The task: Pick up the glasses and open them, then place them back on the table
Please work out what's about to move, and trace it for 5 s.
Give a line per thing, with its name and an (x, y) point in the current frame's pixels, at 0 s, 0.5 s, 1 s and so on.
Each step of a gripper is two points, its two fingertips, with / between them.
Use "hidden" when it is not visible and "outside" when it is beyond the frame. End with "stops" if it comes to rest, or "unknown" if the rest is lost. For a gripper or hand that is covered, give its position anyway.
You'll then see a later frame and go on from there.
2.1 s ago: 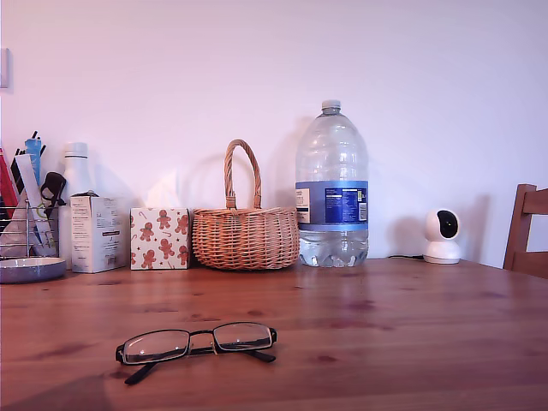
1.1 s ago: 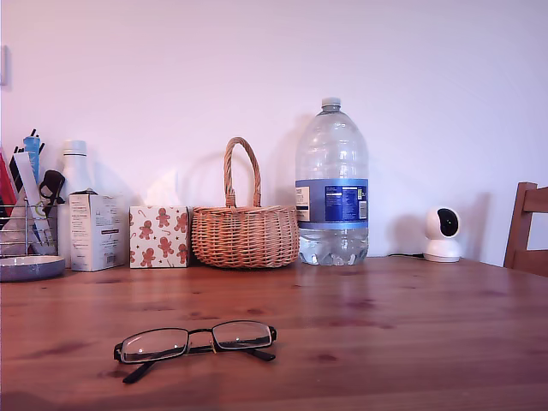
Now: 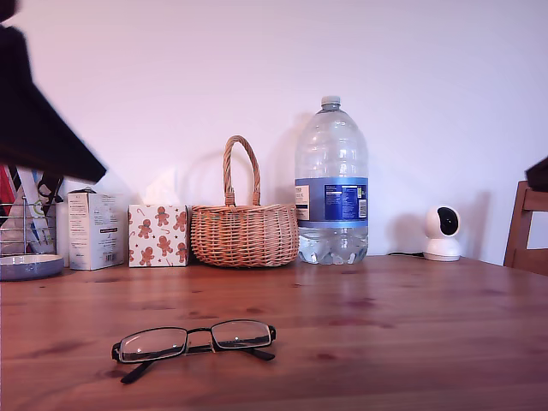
robot's left gripper: (99, 174)/(99, 174) (141, 204)/(141, 204) (160, 262)/(161, 262) (184, 255)/(185, 260) (197, 299)/(198, 307) (205, 317)/(206, 326) (203, 332)/(205, 341) (204, 334)/(205, 343) (203, 341)/(203, 346) stops
robot's right gripper: (533, 183)/(533, 184) (521, 197)/(521, 197) (484, 207)/(484, 207) (463, 236)/(463, 237) (450, 250)/(451, 251) (445, 250)/(446, 251) (441, 239)/(441, 240) stops

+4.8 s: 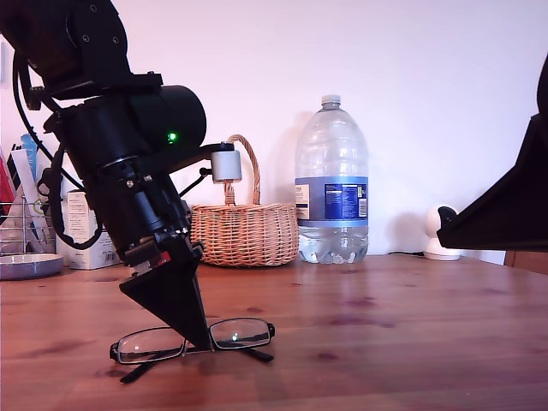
black-framed glasses: (193, 346) (194, 348) (202, 305) (208, 267) (213, 245) (223, 259) (232, 263) (234, 263) (234, 261) (233, 259) (232, 256)
robot's left gripper: (206, 345)/(206, 346) (204, 347)/(204, 348) (212, 299)/(212, 299) (222, 265)/(222, 266) (217, 224)/(218, 224) (209, 246)/(210, 247) (239, 247)/(239, 248) (240, 248)/(241, 248) (243, 245)/(244, 246) (249, 248)/(249, 249) (253, 253)/(253, 253)
robot's right gripper: (441, 240)/(441, 240) (448, 250)/(449, 250) (444, 265)/(445, 266) (405, 221)/(405, 221) (379, 203)/(379, 204) (345, 223)/(346, 227) (325, 224)/(328, 238) (309, 219)/(312, 235) (310, 239)/(311, 246) (311, 245)/(312, 249) (312, 249)/(314, 252)

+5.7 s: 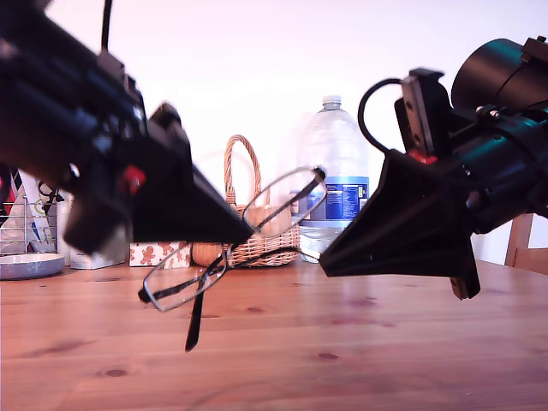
black-framed glasses: (230, 252) (237, 229) (244, 207) (241, 189) (223, 179) (204, 169) (199, 178) (207, 201) (215, 224) (227, 240) (242, 252)
robot's left gripper: (251, 228)/(251, 228) (249, 137)/(249, 137) (246, 152)/(246, 152) (245, 151)/(245, 152) (231, 87)/(231, 87) (207, 106)/(208, 106) (199, 143)/(200, 143) (213, 182)/(213, 182) (208, 166)/(209, 166) (208, 190)/(208, 190) (222, 217)/(222, 217)
robot's right gripper: (318, 266)/(319, 268) (322, 270)/(323, 272) (297, 243)/(308, 274) (306, 257)/(319, 290) (330, 264)/(346, 295) (315, 256)/(330, 285) (304, 272)/(322, 292) (337, 228)/(358, 240) (335, 223)/(359, 232) (333, 146)/(359, 155) (312, 177)/(342, 193)

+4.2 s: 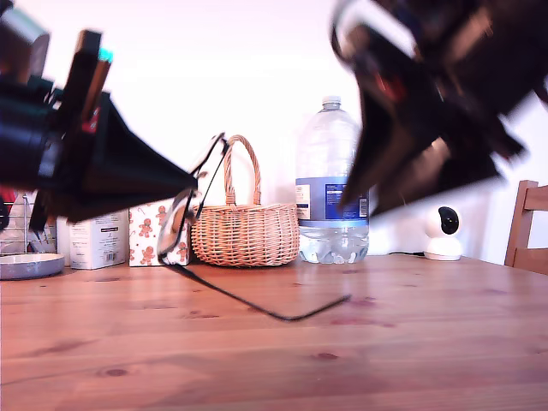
black-framed glasses: (218, 233) (233, 245) (248, 257) (261, 268) (264, 273) (267, 277) (267, 278) (267, 278) (264, 277) (259, 277) (268, 270)
robot's left gripper: (196, 186)/(196, 186) (213, 203)/(213, 202) (224, 228)/(225, 227) (228, 227)/(229, 226) (239, 226)/(240, 226) (240, 226)/(240, 225) (242, 224)/(242, 224) (243, 223)/(243, 222) (240, 222)/(240, 221) (233, 220)/(233, 219) (241, 207)/(241, 206)
robot's right gripper: (332, 195)/(357, 203) (337, 152)/(364, 164) (295, 224)/(327, 240) (240, 197)/(275, 223) (226, 242)/(263, 268) (234, 250)/(249, 261) (243, 257)/(247, 260) (253, 263)/(255, 265) (262, 272)/(265, 273) (273, 275)/(275, 276) (294, 283)/(296, 283)

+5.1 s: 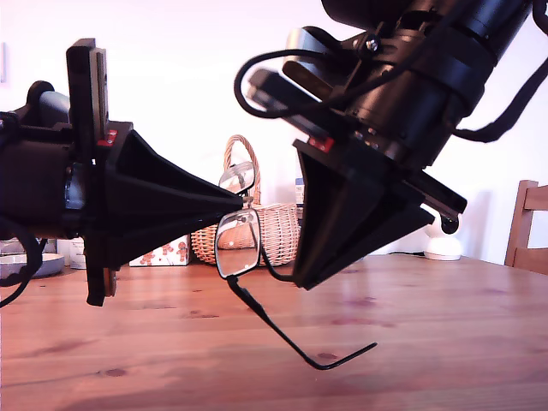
black-framed glasses: (269, 269) (272, 272) (276, 275) (275, 276) (273, 278) (267, 275) (269, 258) (276, 236) (254, 236) (221, 222) (216, 226)
robot's left gripper: (241, 207)/(241, 206) (243, 204)/(243, 203) (242, 200)/(242, 199) (242, 199)/(242, 198) (242, 200)/(242, 199) (233, 202)/(234, 201) (242, 187)/(242, 186) (249, 174)/(249, 173) (238, 195)/(238, 194) (212, 194)/(213, 193) (224, 209)/(224, 209)
robot's right gripper: (296, 283)/(297, 284) (310, 312)/(312, 312) (342, 304)/(343, 304) (352, 288)/(356, 288) (353, 292)/(372, 289) (353, 298)/(382, 293) (398, 223)/(426, 225) (418, 203)/(445, 207) (419, 203)/(447, 207) (419, 203)/(447, 207) (408, 198)/(436, 203)

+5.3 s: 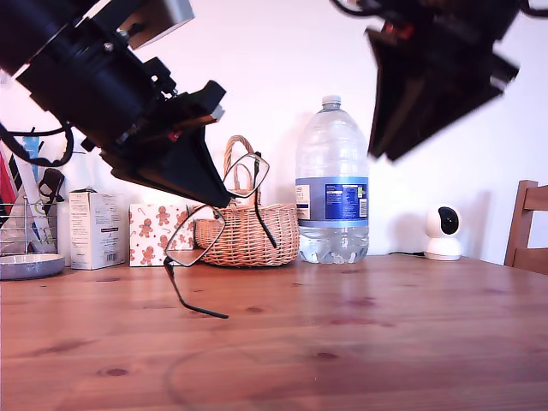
black-framed glasses: (219, 235) (194, 245) (175, 250) (173, 247) (176, 264) (176, 298) (209, 308) (243, 316) (249, 326) (253, 331) (254, 334)
robot's left gripper: (223, 202)/(224, 202) (207, 215)/(208, 215) (187, 231)/(188, 231) (184, 205)/(185, 205) (215, 234)/(216, 234) (226, 293)/(227, 293) (309, 286)/(310, 286) (316, 355)/(317, 355) (332, 355)/(333, 355) (320, 354)/(351, 351) (315, 318)/(346, 315)
robot's right gripper: (375, 153)/(386, 155) (431, 153)/(431, 153) (526, 126)/(527, 125) outside outside (542, 140)/(543, 140) (541, 139)/(542, 139) (537, 138)/(538, 138) (534, 137)/(534, 137) (531, 136)/(532, 136) (526, 136)/(527, 136)

